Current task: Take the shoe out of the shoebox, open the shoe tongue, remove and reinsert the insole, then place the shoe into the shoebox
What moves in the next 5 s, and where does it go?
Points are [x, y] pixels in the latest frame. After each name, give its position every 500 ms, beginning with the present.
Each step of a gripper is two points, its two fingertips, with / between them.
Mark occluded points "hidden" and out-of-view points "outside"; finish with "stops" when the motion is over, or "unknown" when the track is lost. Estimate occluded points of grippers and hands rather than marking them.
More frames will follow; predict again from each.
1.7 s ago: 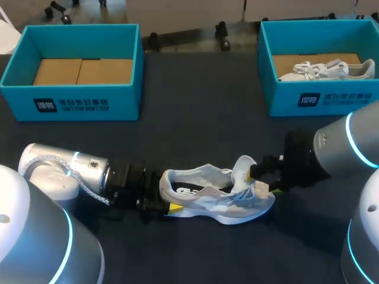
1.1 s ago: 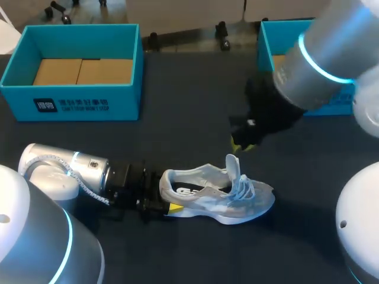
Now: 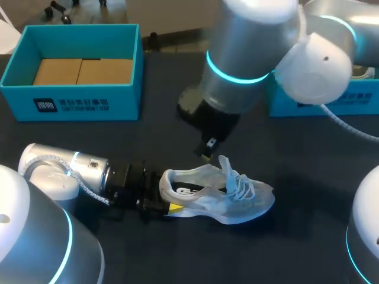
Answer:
robot's right gripper: [205, 158]/[205, 158] [186, 169]/[186, 169] [186, 174]/[186, 174] [190, 182]/[190, 182] [192, 186]/[192, 186] [203, 192]/[203, 192] [213, 193]/[214, 185] [212, 197]/[214, 187] [207, 206]/[209, 196] [205, 210]/[205, 207] [206, 207]/[207, 206]

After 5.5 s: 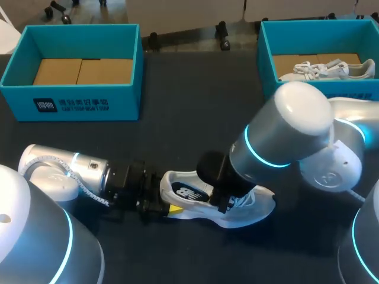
black insole with white logo: [217, 200] [217, 197] [216, 195] stops
robot's right gripper: [211, 203]/[212, 202] [215, 196]/[215, 195] [211, 190]/[211, 184] [208, 193]/[209, 176] [204, 179]/[205, 165] [200, 172]/[200, 162] [195, 175]/[194, 167] [195, 180]/[194, 173] [194, 179]/[193, 176] [194, 177]/[193, 174] [194, 176]/[193, 170]

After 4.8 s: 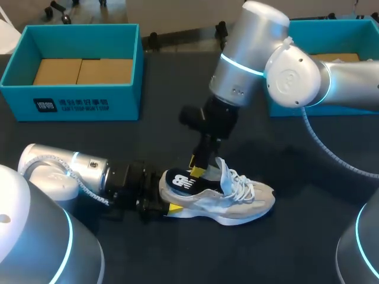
robot's right gripper: [194, 176]/[193, 169] [194, 176]/[193, 170] [193, 176]/[191, 169] [191, 179]/[189, 174] [192, 184]/[190, 179] [191, 181]/[191, 181] [190, 181]/[190, 180] [188, 176]/[187, 175] [184, 175]/[180, 170] [191, 174]/[187, 168] [190, 175]/[186, 170]

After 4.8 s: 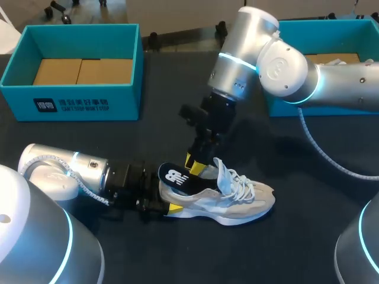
black insole with white logo: [207, 189] [207, 189] [207, 189] [207, 189] [207, 189] [207, 189] [205, 189] [203, 187] [202, 187] [202, 187] [199, 182]
robot's right gripper: [193, 175]/[189, 169] [189, 177]/[185, 173] [190, 177]/[187, 173] [188, 174]/[185, 170] [187, 177]/[183, 175] [187, 181]/[184, 178] [190, 184]/[187, 182] [185, 181]/[184, 180] [185, 180]/[183, 178] [186, 184]/[184, 183] [181, 179]/[181, 179]

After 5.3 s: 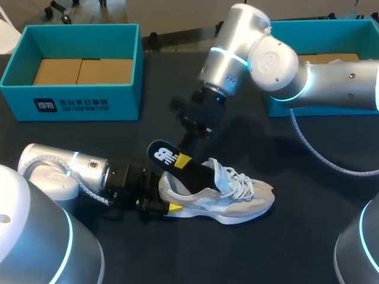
black insole with white logo: [195, 175] [191, 166] [191, 149] [192, 132] [194, 120] [206, 106] [223, 90] [227, 91] [255, 72] [268, 80] [284, 73]
robot's right gripper: [178, 167]/[177, 167] [177, 155]/[177, 155] [163, 141]/[163, 140] [170, 112]/[169, 112] [180, 114]/[180, 113] [189, 91]/[189, 91] [214, 77]/[213, 76] [217, 76]/[217, 76] [249, 45]/[249, 45] [265, 61]/[265, 61] [282, 46]/[282, 46]

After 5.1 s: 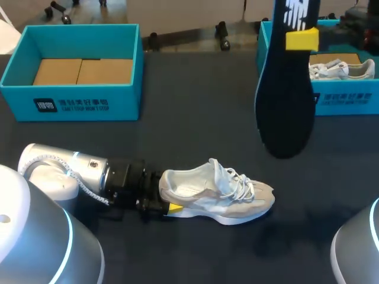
robot's left gripper: [185, 184]/[183, 207] [185, 184]/[183, 207] [186, 184]/[183, 206] [188, 184]/[185, 210] [178, 181]/[173, 207] [162, 174]/[153, 200] [154, 169]/[142, 198] [155, 167]/[145, 197] [159, 164]/[148, 193] [159, 166]/[152, 196] [175, 152]/[167, 182]
robot's right gripper: [285, 41]/[285, 40] [287, 31]/[287, 31] stops

